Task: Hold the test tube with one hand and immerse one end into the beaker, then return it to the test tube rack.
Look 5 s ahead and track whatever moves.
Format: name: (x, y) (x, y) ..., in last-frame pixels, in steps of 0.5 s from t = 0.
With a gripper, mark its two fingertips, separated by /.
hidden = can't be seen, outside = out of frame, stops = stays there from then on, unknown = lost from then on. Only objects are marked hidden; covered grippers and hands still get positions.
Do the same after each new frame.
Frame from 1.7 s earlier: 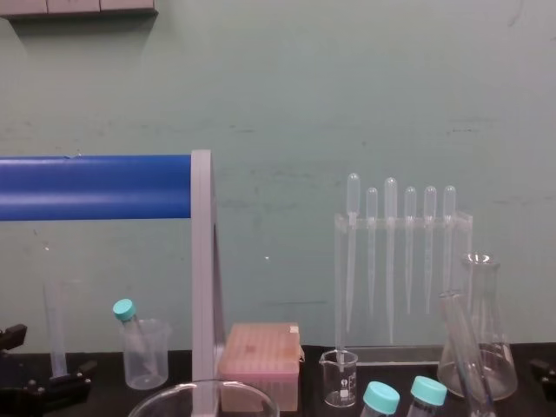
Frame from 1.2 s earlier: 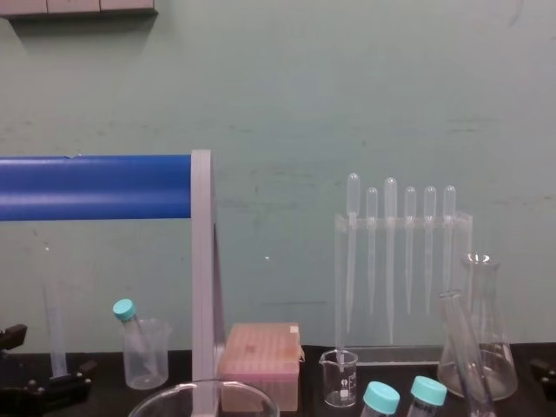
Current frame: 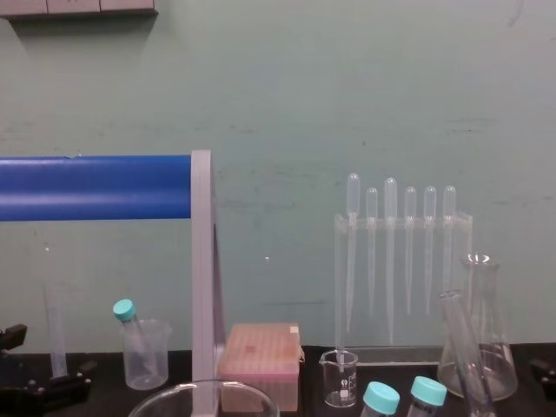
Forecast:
glass test tube: (475, 391) (475, 391) (475, 391) (475, 391) (475, 391) (475, 391) (475, 391) (476, 390) (477, 388) (479, 361) (479, 275)
right gripper: (533, 367)/(554, 338) (493, 296)/(521, 269) (453, 225)/(486, 201) (429, 307)/(461, 274) (421, 340)/(454, 306) (420, 341)/(453, 306) (422, 336)/(451, 308) (427, 330)/(448, 311) (433, 326)/(444, 314) (439, 275)/(449, 267) (450, 178)/(459, 171)

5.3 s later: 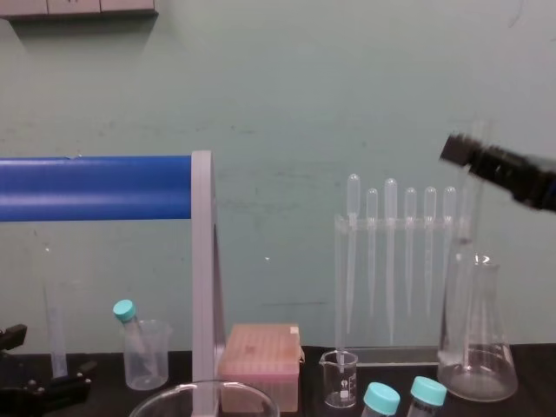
glass test tube: (464, 244) (455, 267) (454, 266) (453, 265) (401, 226) (289, 165) (242, 243) (195, 321) (194, 365) (194, 378) (194, 378)
right gripper: (446, 149)/(454, 144) (432, 178)/(442, 174) (432, 177)/(443, 172) (432, 175)/(443, 171) (387, 128)/(396, 124) (281, 52)/(288, 47) (215, 136)/(222, 129) (149, 219)/(156, 211) (144, 280)/(150, 269) (143, 300)/(149, 288) (143, 300)/(149, 288)

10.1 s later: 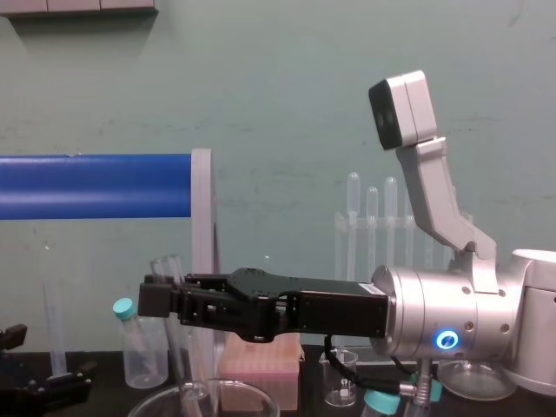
glass test tube: (194, 378) (197, 357) (251, 281) (337, 177) (467, 212) (500, 258) (506, 297) (496, 328) (489, 351) (484, 368) (481, 380)
right gripper: (143, 300)/(149, 288) (150, 268)/(156, 257) (215, 181)/(222, 173) (317, 71)/(324, 66) (443, 104)/(449, 100) (469, 155)/(476, 150) (469, 202)/(476, 196) (459, 242)/(466, 236) (451, 271)/(458, 265) (446, 293)/(452, 286) (446, 287)/(456, 277)

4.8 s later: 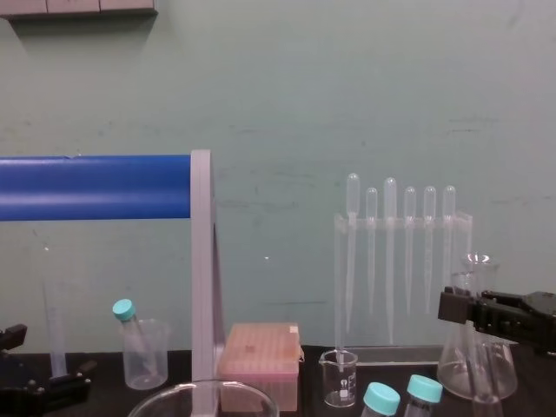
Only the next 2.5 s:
right gripper: (442, 307)/(449, 299) (452, 257)/(467, 244) (462, 206)/(484, 189) (473, 203)/(504, 184) (489, 271)/(528, 254) (504, 338)/(552, 324)

